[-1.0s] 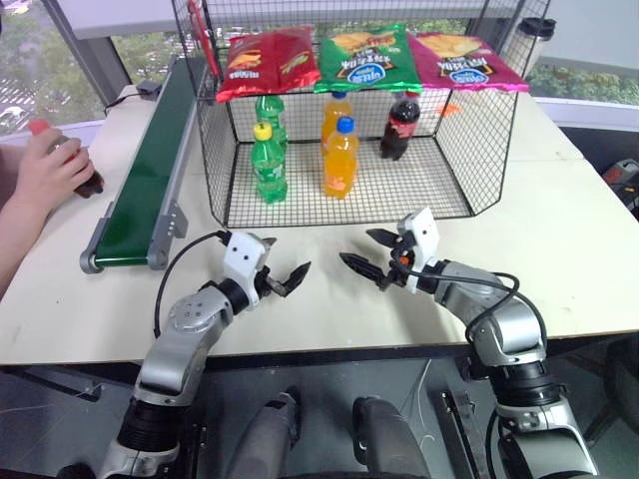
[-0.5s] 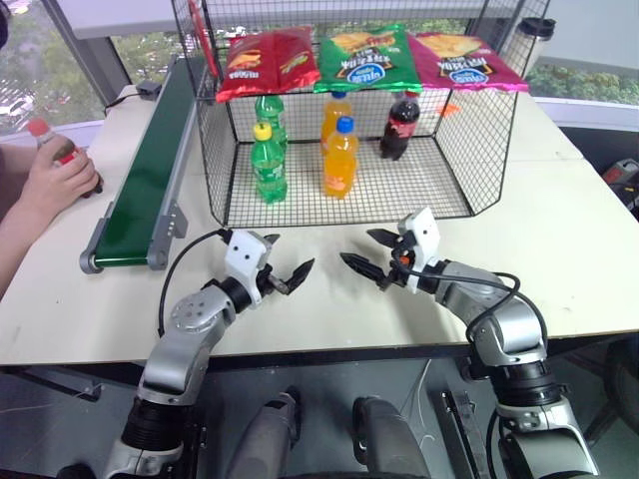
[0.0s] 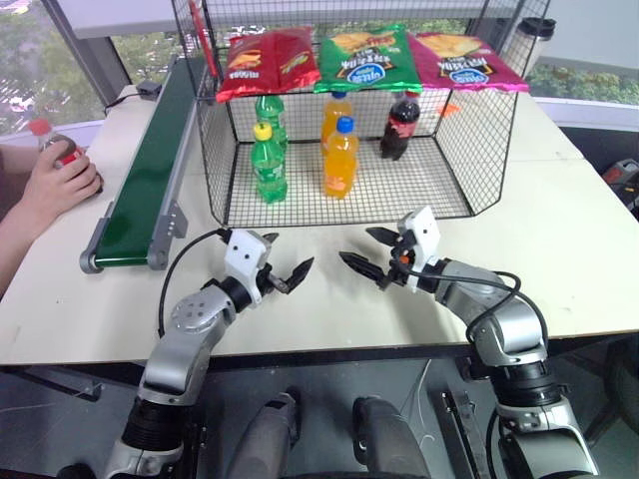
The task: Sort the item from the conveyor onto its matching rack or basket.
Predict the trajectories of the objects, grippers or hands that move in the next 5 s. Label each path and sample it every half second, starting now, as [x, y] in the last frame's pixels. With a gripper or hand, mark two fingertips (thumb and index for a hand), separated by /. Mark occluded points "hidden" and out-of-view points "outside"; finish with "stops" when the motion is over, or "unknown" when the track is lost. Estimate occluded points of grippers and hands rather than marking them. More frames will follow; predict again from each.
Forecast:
cola bottle with red cap: [68, 160] [64, 135] [163, 68] [155, 84] [146, 108] [131, 139] [115, 176] [128, 186] [182, 181] [282, 221] [333, 230]
left gripper: [279, 235]/[313, 256] [280, 235]/[315, 257] [279, 237]/[313, 259] [243, 216]/[282, 239] [137, 217]/[188, 224] [96, 219]/[147, 214] [111, 205]/[160, 207] [132, 200]/[173, 202] [183, 195]/[222, 203] [276, 237]/[304, 255] [326, 247]/[348, 267]
right gripper: [338, 252]/[365, 230] [339, 251]/[366, 229] [339, 251]/[366, 229] [327, 245]/[350, 210] [316, 246]/[336, 205] [321, 276]/[334, 229] [321, 283]/[333, 236] [321, 270]/[337, 225] [323, 246]/[344, 205] [325, 232]/[350, 195] [322, 219]/[343, 187]
person's hand: [68, 144]/[88, 159] [70, 121]/[86, 135] [166, 44]/[181, 62] [94, 130]/[99, 138] [83, 148]/[85, 153] [81, 149]/[83, 154] [76, 147]/[80, 153] [76, 147]/[81, 153] [84, 143]/[86, 149] stops

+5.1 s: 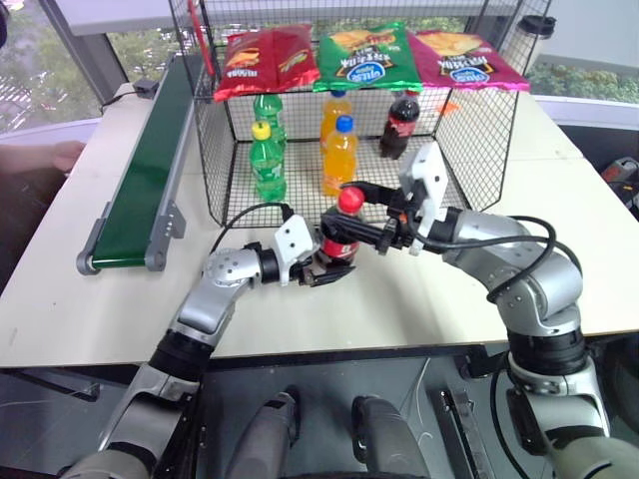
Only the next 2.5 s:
cola bottle with red cap: [341, 230] [347, 229] [370, 216] [406, 174] [409, 168] [409, 167]
left gripper: [334, 247]/[355, 267] [337, 242]/[358, 266] [328, 222]/[353, 261] [302, 228]/[333, 256] [297, 224]/[330, 248] [294, 224]/[328, 247]
right gripper: [321, 217]/[340, 186] [325, 205]/[340, 188] [353, 187]/[368, 174] [396, 137]/[415, 129] [390, 135]/[414, 126] [400, 148]/[438, 135]

